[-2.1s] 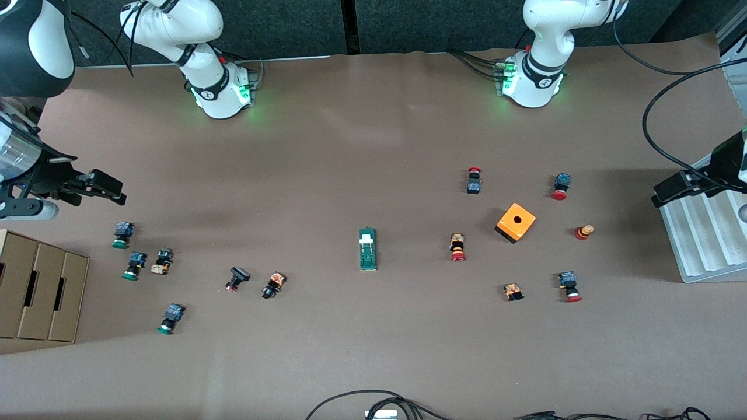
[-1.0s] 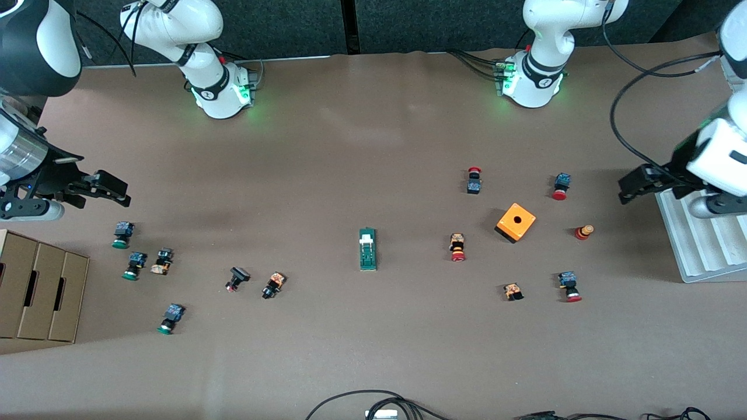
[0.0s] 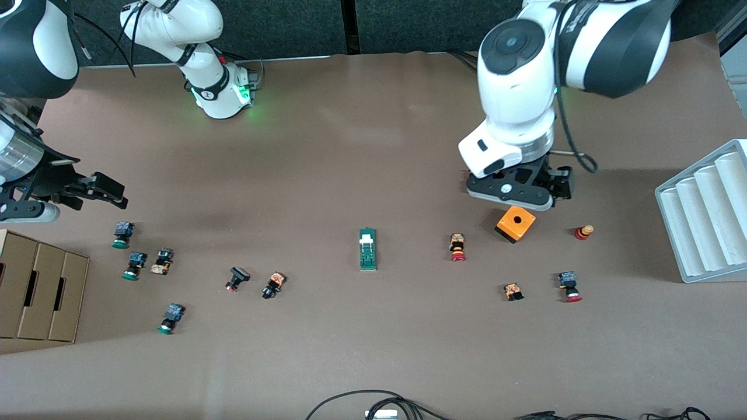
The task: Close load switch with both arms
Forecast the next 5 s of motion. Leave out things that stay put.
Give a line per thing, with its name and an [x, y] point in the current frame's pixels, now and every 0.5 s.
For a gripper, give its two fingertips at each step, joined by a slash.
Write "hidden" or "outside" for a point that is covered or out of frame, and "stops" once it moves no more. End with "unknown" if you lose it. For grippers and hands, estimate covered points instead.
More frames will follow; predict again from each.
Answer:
robot's left gripper: [505, 194]/[552, 203] [476, 180]/[518, 192] [406, 177]/[447, 181] [367, 201]/[405, 203] [354, 220]/[389, 217] [342, 229]/[376, 227] [348, 241]/[379, 240] [354, 245]/[385, 243] [353, 241]/[383, 240] stops
robot's right gripper: [83, 206]/[124, 205] [81, 207]/[122, 207] [82, 209]/[122, 209] [105, 216]/[145, 215] [126, 225]/[166, 222] [170, 225]/[207, 231] [222, 233]/[254, 248] [275, 238]/[302, 258] [319, 233]/[337, 260] [350, 233]/[365, 259] [351, 235]/[362, 263]

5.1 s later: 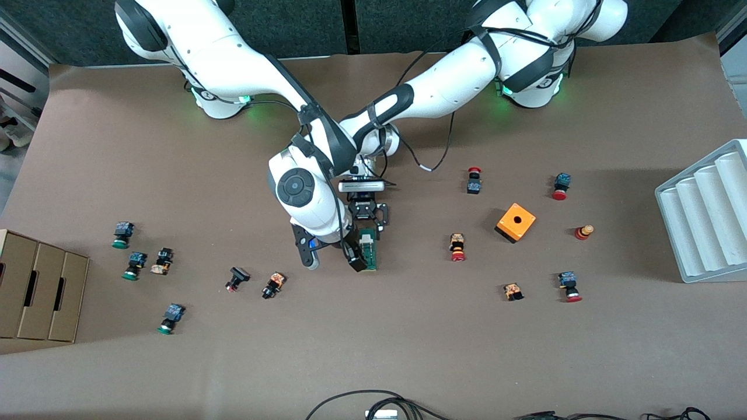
robot's right gripper: [352, 235]/[363, 263] [365, 229]/[374, 254] [368, 230]/[374, 249] [365, 231]/[370, 248] [366, 231]/[371, 246] [365, 232]/[370, 246] [368, 233]/[371, 244] [368, 234]/[371, 243] [368, 234]/[371, 242] [368, 240]/[370, 245] [366, 245]/[368, 250]

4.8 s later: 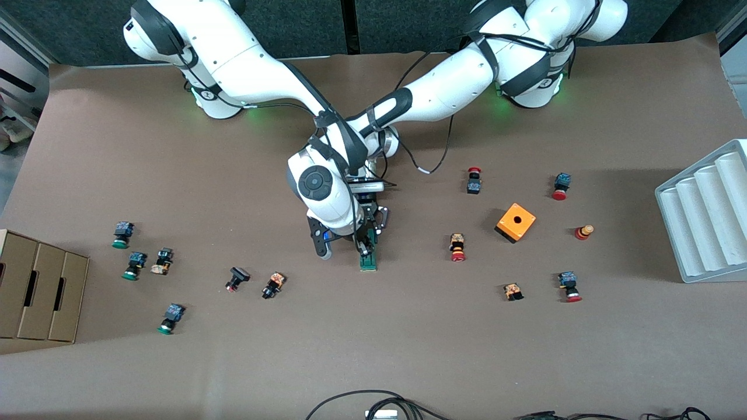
white lever of green load switch: [366, 245] [366, 248] [366, 250] [366, 252] [366, 254] [366, 257] [366, 259] [366, 262] stops
robot's right gripper: [367, 242]/[369, 247] [365, 246]/[367, 252] [367, 249]/[368, 254] [367, 250]/[369, 256] [367, 251]/[369, 257] [368, 253]/[369, 259] [368, 254]/[369, 260] [368, 258]/[370, 264] [370, 267]/[371, 274] [369, 270]/[371, 278] [332, 272]/[342, 298]

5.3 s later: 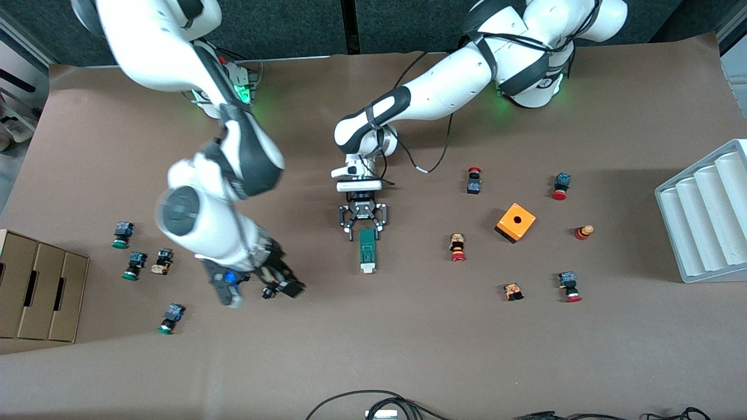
robot's left gripper: [353, 243]/[376, 242] [346, 242]/[376, 240] [342, 239]/[373, 236] [331, 223]/[365, 219] [322, 191]/[363, 188] [342, 166]/[389, 164] [389, 161]/[441, 164] [483, 187]/[540, 191] [577, 203]/[628, 199] [628, 193]/[676, 185] [635, 197]/[681, 188]
robot's right gripper: [284, 258]/[302, 287] [184, 216]/[212, 233] [76, 195]/[112, 198] [63, 196]/[100, 196] [47, 196]/[85, 197] stops

